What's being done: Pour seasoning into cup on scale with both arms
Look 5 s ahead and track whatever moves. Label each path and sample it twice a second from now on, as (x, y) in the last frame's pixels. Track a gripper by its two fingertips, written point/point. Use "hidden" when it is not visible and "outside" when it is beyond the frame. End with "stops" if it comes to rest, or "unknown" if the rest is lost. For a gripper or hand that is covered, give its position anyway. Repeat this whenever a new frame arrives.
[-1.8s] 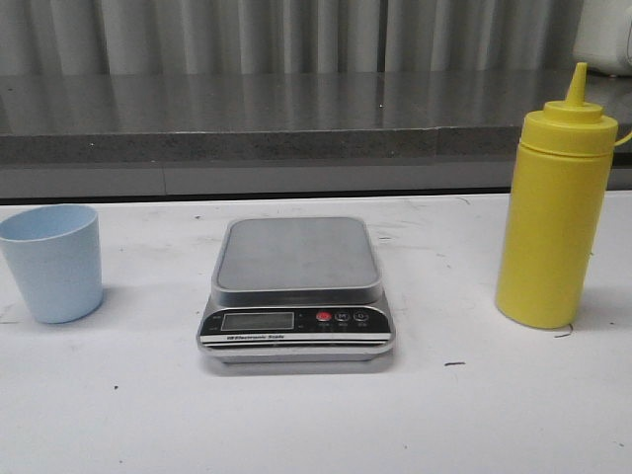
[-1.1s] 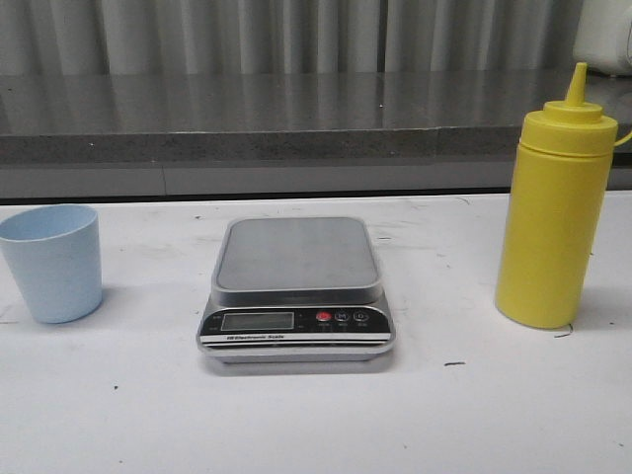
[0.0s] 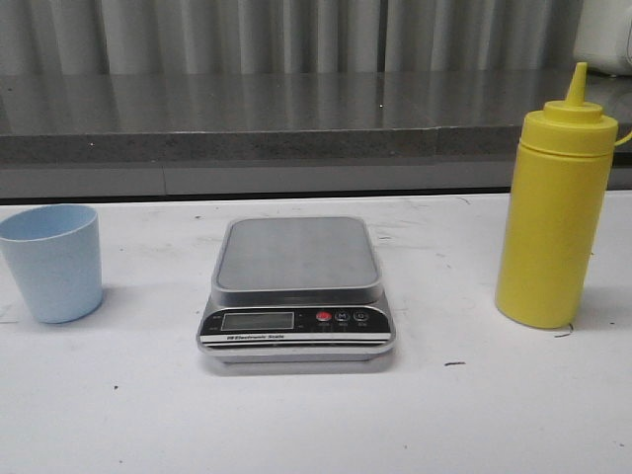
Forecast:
light blue cup: (53, 263) (53, 263) (53, 263) (53, 263) (53, 263) (53, 263) (53, 263) (55, 258) (99, 243) (174, 221) (249, 199)
robot's left gripper: outside outside outside outside outside outside/(23, 254) (2, 287)/(54, 291) (33, 282)/(36, 282) (39, 221)/(42, 221) (154, 158)/(157, 158) (242, 179)/(244, 179)

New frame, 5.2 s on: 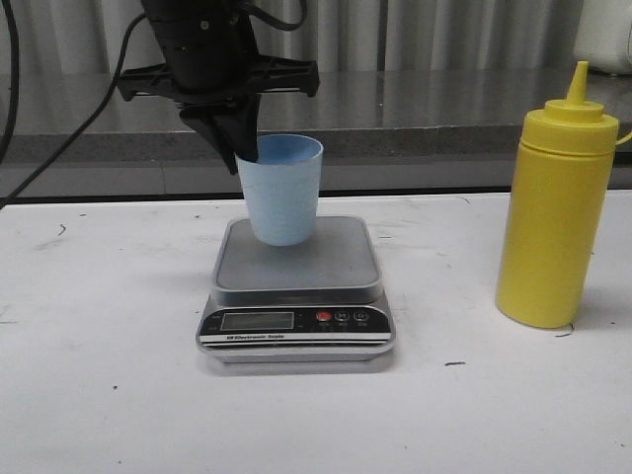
robot's left gripper: (256, 202)/(258, 202) (265, 213)/(269, 213) (239, 196)/(282, 198) (155, 69)/(192, 76) outside outside stops

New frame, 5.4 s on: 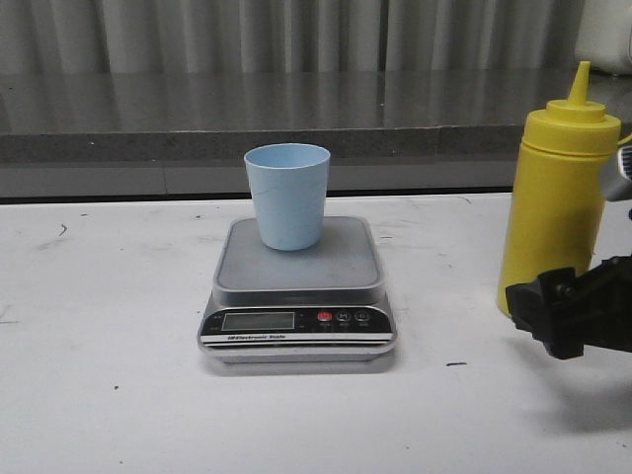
yellow squeeze bottle: (555, 209) (555, 209) (555, 209) (559, 207) (528, 135) (490, 90) (447, 93) (438, 80) (430, 70) (436, 55) (489, 11)
robot's right gripper: (587, 378)/outside (558, 306)/outside (555, 284)/(627, 281) (557, 283)/(616, 279) (546, 246)/(601, 229) (507, 189)/(531, 149) (483, 190)/(477, 143) (477, 180)/(460, 135) (472, 160)/(449, 116) (468, 162)/(460, 115) (490, 85)/(517, 33)

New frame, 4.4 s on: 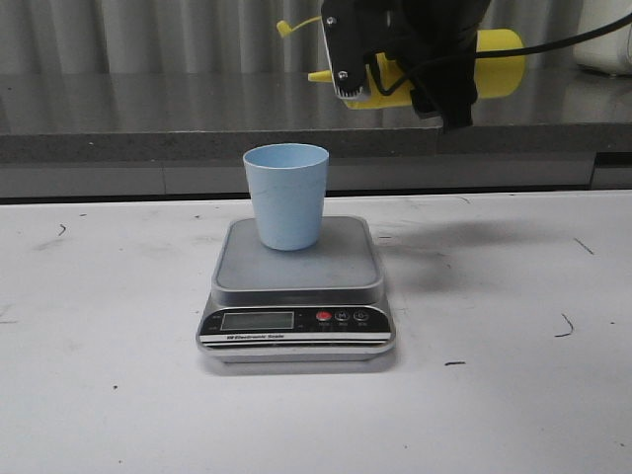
yellow squeeze bottle: (428, 69) (470, 4) (563, 42) (561, 122) (531, 145) (520, 165) (521, 173) stops
robot's right gripper: (466, 161)/(453, 115) (482, 92)/(501, 40) (560, 134)/(607, 102) (561, 208)/(605, 194) (521, 218)/(560, 208) (522, 241)/(563, 235) (515, 234)/(567, 225) (548, 247)/(608, 237) outside outside outside

